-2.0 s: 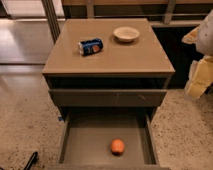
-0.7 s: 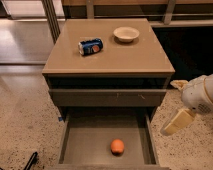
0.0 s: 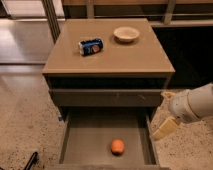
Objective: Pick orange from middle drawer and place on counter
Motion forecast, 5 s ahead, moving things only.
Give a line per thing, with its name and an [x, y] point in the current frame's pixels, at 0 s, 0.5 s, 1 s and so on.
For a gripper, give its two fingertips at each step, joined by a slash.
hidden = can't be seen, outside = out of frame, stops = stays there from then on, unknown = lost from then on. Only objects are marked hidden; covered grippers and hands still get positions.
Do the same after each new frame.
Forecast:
robot gripper: [152, 138]/[162, 94] [148, 142]/[158, 100] [144, 147]/[153, 106] [142, 147]/[152, 108] [135, 148]/[147, 112] [127, 150]/[140, 116] [119, 152]/[133, 120] [118, 154]/[133, 122] [118, 158]/[134, 126] [116, 159]/[132, 128] [114, 159]/[129, 130]

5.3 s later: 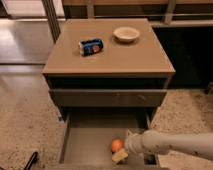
orange: [117, 146] [117, 146] [117, 146] [117, 146] [117, 146] [118, 146] [118, 146] [117, 146] [120, 136] [125, 126] [133, 127]
robot gripper: [113, 160]/[128, 131] [113, 161]/[128, 132] [111, 161]/[128, 133] [110, 160]/[127, 133] [110, 158]/[125, 133] [111, 155]/[123, 136] [112, 152]/[121, 138] [111, 153]/[120, 138] [114, 143]/[122, 128] [120, 134]/[125, 118] [128, 135]/[132, 118]

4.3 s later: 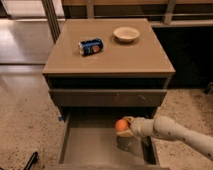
orange: [122, 126] [130, 127] [133, 127] [133, 127] [131, 119] [129, 112] [128, 106] [128, 89] [125, 74] [120, 61] [118, 55]
robot gripper: [117, 133]/[123, 118] [126, 135]/[130, 118] [128, 135]/[132, 117] [128, 136]/[131, 117] [126, 129]/[129, 108] [125, 124]/[127, 100] [123, 118]/[125, 93] [123, 100]/[125, 77] [120, 85]/[123, 62] [116, 72]/[119, 50] [113, 65]/[116, 44]

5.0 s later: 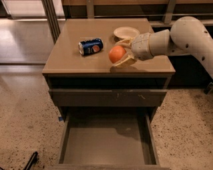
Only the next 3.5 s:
orange: [118, 55] [119, 55] [119, 53] [119, 51] [119, 49] [118, 49] [119, 47] [122, 46]
robot gripper: [113, 65]/[116, 44] [114, 65]/[117, 44] [114, 63]/[118, 43] [113, 61]/[119, 41] [113, 58]/[119, 40] [112, 58]/[118, 39] [113, 56]/[120, 38] [114, 60]/[125, 32]

